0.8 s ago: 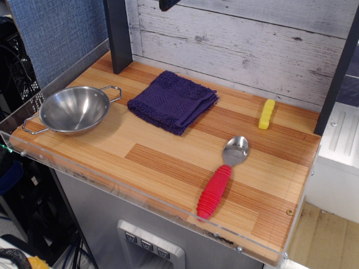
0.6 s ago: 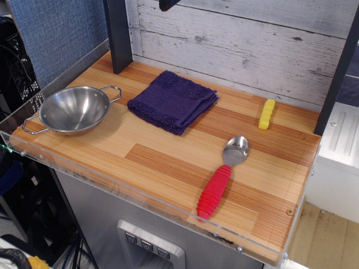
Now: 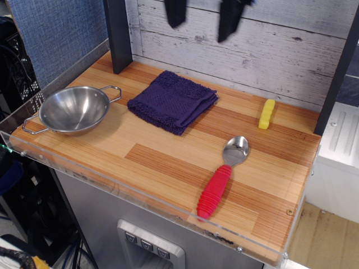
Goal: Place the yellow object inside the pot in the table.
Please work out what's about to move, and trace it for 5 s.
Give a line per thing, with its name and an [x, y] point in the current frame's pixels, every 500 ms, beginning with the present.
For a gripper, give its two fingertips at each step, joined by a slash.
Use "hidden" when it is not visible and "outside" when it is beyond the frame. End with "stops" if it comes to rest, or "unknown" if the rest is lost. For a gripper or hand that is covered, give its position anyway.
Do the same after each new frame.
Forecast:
yellow crinkled toy fry: [267, 114] [267, 114] [267, 114] [267, 114] [267, 114] [267, 114] [267, 114] [274, 116] [277, 112] [226, 63] [139, 56]
black robot gripper: [174, 27]/[221, 41] [211, 59]/[257, 69] [209, 85]/[252, 94] [233, 100]/[273, 112] [247, 111]/[286, 124] [248, 121]/[285, 134] [255, 120]/[290, 132] [265, 119]/[283, 126] [269, 112]/[285, 118] [219, 62]/[234, 66] [133, 55]/[146, 60]

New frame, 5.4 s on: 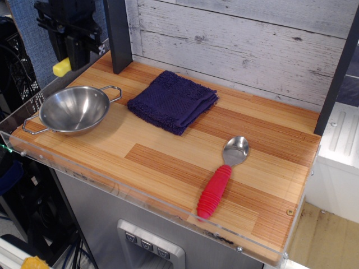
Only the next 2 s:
yellow crinkled toy fry: [68, 64] [59, 92] [62, 108] [81, 117] [78, 117]
black robot gripper: [63, 64]/[76, 70] [54, 92]/[66, 97] [46, 100]/[65, 107] [53, 79]/[86, 90] [73, 41]/[111, 53]

